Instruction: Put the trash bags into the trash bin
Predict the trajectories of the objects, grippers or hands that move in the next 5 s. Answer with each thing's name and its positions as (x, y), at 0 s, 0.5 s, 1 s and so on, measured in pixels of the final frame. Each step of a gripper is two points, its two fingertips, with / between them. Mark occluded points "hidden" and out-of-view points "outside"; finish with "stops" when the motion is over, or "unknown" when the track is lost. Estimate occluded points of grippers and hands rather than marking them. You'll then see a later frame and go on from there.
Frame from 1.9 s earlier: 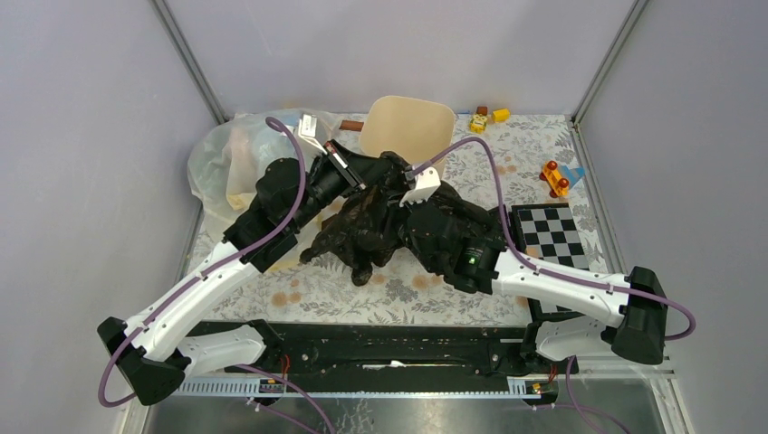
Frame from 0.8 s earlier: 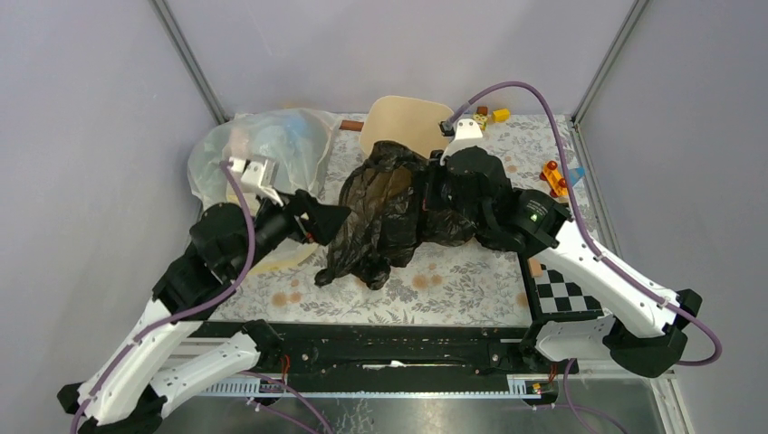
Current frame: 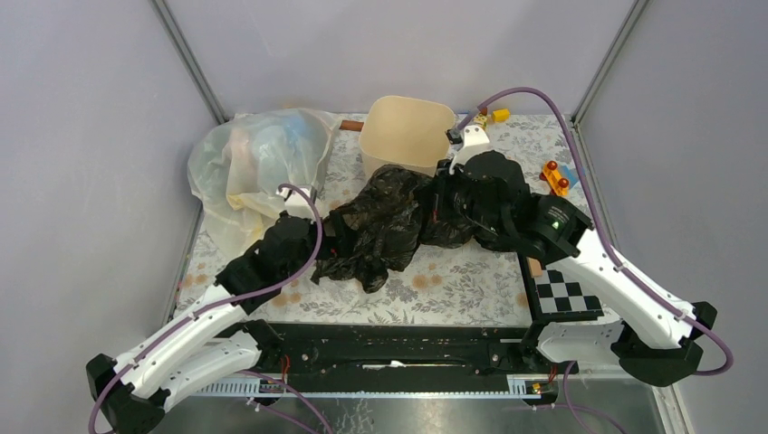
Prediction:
black trash bag: (398, 224) (400, 229) (395, 235) (386, 238) (386, 239) (384, 236) (381, 221) (371, 163) (347, 150) (322, 143) (331, 153)
robot's left gripper: (323, 232)/(356, 232) (319, 232)/(351, 230) (344, 228)/(344, 228) (328, 225)/(328, 225) (328, 227)/(328, 227) (335, 233)/(335, 233) (322, 202)/(322, 202) (307, 117)/(307, 117) (286, 62)/(286, 62) (244, 36)/(244, 36) (272, 27)/(272, 27)
robot's right gripper: (420, 194)/(420, 194) (423, 199)/(423, 199) (421, 208)/(421, 208) (435, 225)/(473, 220) (478, 227)/(510, 243) (452, 226)/(467, 248) (465, 191)/(465, 191) (462, 113)/(462, 113) (419, 99)/(419, 99) (397, 91)/(397, 91) (418, 134)/(418, 134)

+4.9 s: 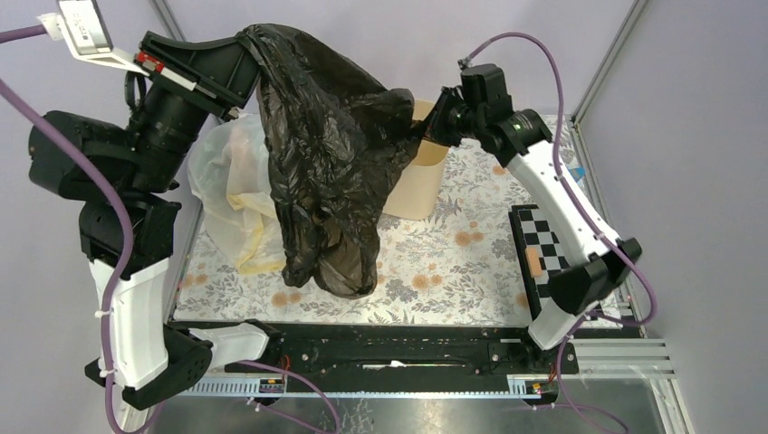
black trash bag: (330, 153) (341, 153) (354, 156) (362, 160) (363, 152) (365, 144) (408, 95) (433, 88) (424, 93) (426, 105) (426, 107)
robot's left gripper: (270, 27)/(270, 27) (280, 12)/(280, 12) (320, 20)/(320, 20) (327, 26)/(327, 26) (349, 33)/(349, 33) (355, 25)/(355, 25) (356, 21)/(356, 21) (370, 33)/(370, 33) (350, 40)/(350, 40) (334, 45)/(334, 45) (339, 52)/(339, 52)
robot's right gripper: (414, 132)/(414, 132) (423, 127)/(423, 127) (410, 130)/(418, 132) (414, 114)/(447, 108) (414, 163)/(436, 131) (412, 142)/(412, 142) (508, 44)/(508, 44) (533, 43)/(533, 43) (475, 59)/(477, 60) (458, 70)/(494, 66) (403, 130)/(431, 105)

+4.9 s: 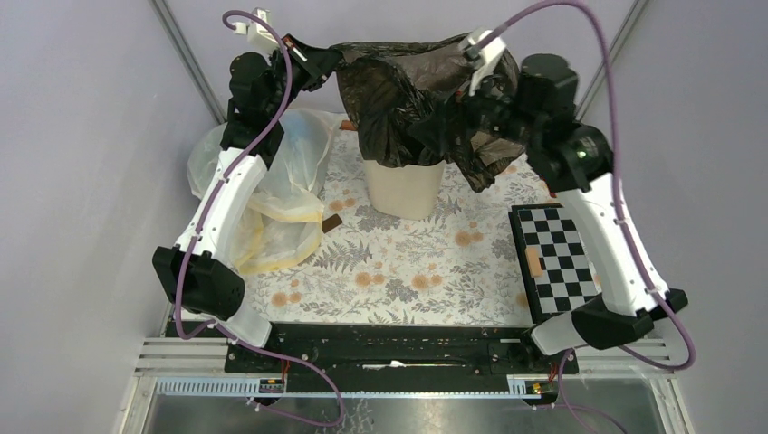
black trash bag: (426, 107) (426, 108) (418, 106) (410, 104) (409, 105) (408, 105) (407, 112) (405, 127) (404, 140) (407, 138) (411, 142)
robot's left gripper: (338, 50)/(338, 50) (339, 59)/(339, 59) (337, 55)/(337, 55) (342, 82)/(342, 82) (330, 75)/(330, 75) (327, 81)/(327, 81) (331, 102)/(331, 102) (329, 123)/(329, 123) (330, 132)/(330, 132) (331, 132)/(331, 132) (329, 124)/(329, 124)
robot's right gripper: (409, 127)/(437, 100) (369, 164)/(398, 139) (409, 125)/(412, 123) (399, 155)/(407, 150) (396, 146)/(420, 131) (389, 184)/(417, 163) (404, 177)/(428, 160) (420, 202)/(420, 202) (444, 209)/(448, 208) (433, 190)/(463, 182) (444, 152)/(476, 148)

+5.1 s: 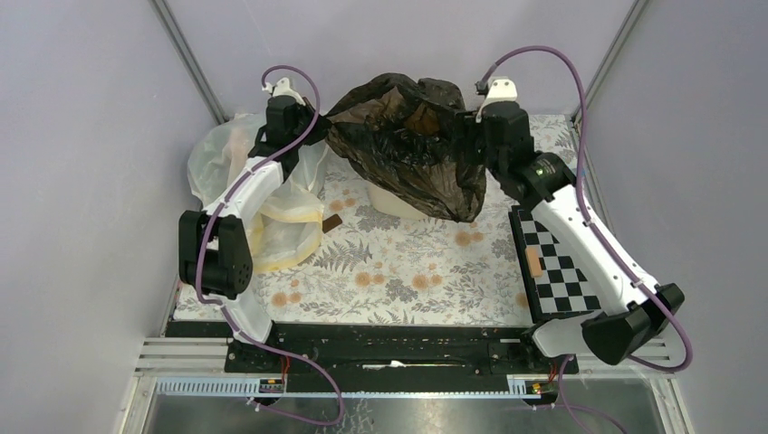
black trash bag: (412, 143) (418, 144) (409, 159) (400, 177) (403, 190) (407, 187) (411, 182) stops
beige trash bin: (406, 161) (406, 161) hidden hidden hidden hidden (402, 201) (402, 201) hidden hidden hidden
robot's left gripper: (329, 122)/(329, 122) (348, 123)/(348, 123) (377, 130)/(377, 130) (402, 144)/(402, 144) (372, 137)/(372, 137) (369, 144)/(369, 144) (365, 121)/(365, 121) (365, 124)/(365, 124) (364, 126)/(364, 126) (364, 128)/(364, 128) (363, 140)/(363, 140)
robot's right gripper: (453, 141)/(484, 139) (467, 121)/(474, 121) (452, 126)/(459, 127) (444, 162)/(453, 164) (463, 196)/(463, 196) (461, 192)/(478, 196) (473, 140)/(504, 138) (425, 155)/(444, 141) (424, 153)/(441, 138) (445, 125)/(446, 124) (446, 136)/(446, 136)

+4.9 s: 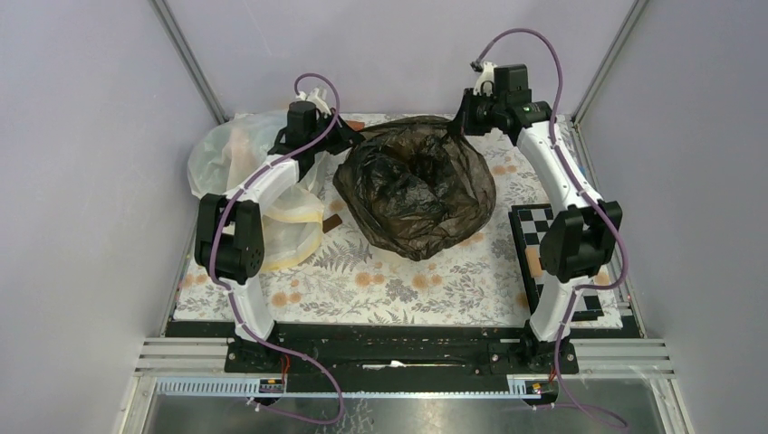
black trash bag: (415, 186) (412, 190) (410, 193) (409, 194) (409, 194) (409, 194) (408, 194) (406, 193) (405, 195) stops
robot's left gripper: (364, 137)/(364, 137) (359, 150)/(361, 148) (296, 131)/(318, 115) (308, 200)/(322, 187) (335, 214)/(339, 203) (350, 211)/(353, 202) (353, 203)/(354, 203) (349, 220)/(349, 220) (342, 233)/(342, 233) (346, 237)/(346, 237) (353, 241)/(353, 241)
robot's right gripper: (448, 130)/(448, 130) (437, 165)/(447, 168) (472, 132)/(499, 139) (474, 185)/(498, 193) (486, 200)/(508, 211) (489, 207)/(511, 218) (482, 220)/(498, 230) (483, 212)/(498, 222) (485, 208)/(486, 208) (466, 230)/(466, 230) (465, 232)/(465, 232)

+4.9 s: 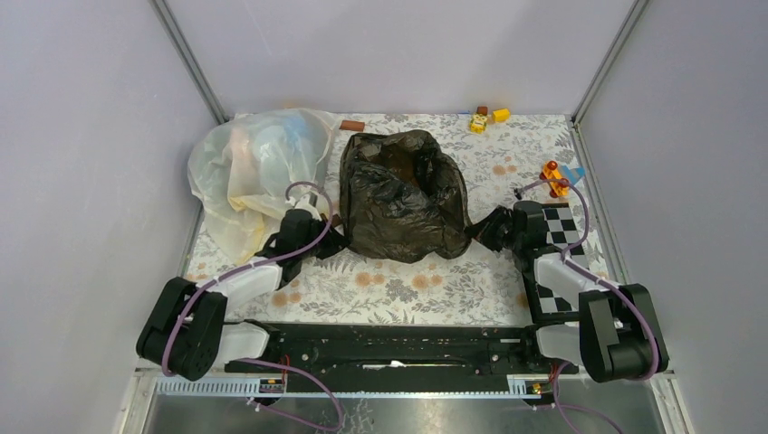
robot's left gripper: (349, 241)/(349, 241) (348, 244)/(348, 244) (343, 243)/(343, 243) (342, 245)/(342, 245) (342, 247)/(342, 247) (342, 242)/(342, 242) (340, 240)/(345, 240) (340, 242)/(350, 241) (326, 234)/(348, 230) (316, 159)/(342, 151) (349, 126)/(373, 120)
robot's right gripper: (466, 230)/(466, 230) (461, 234)/(463, 235) (486, 175)/(487, 175) (416, 182)/(416, 182) (406, 207)/(406, 207) (405, 219)/(405, 219) (404, 226)/(404, 226) (408, 241)/(408, 241) (409, 247)/(409, 247) stops

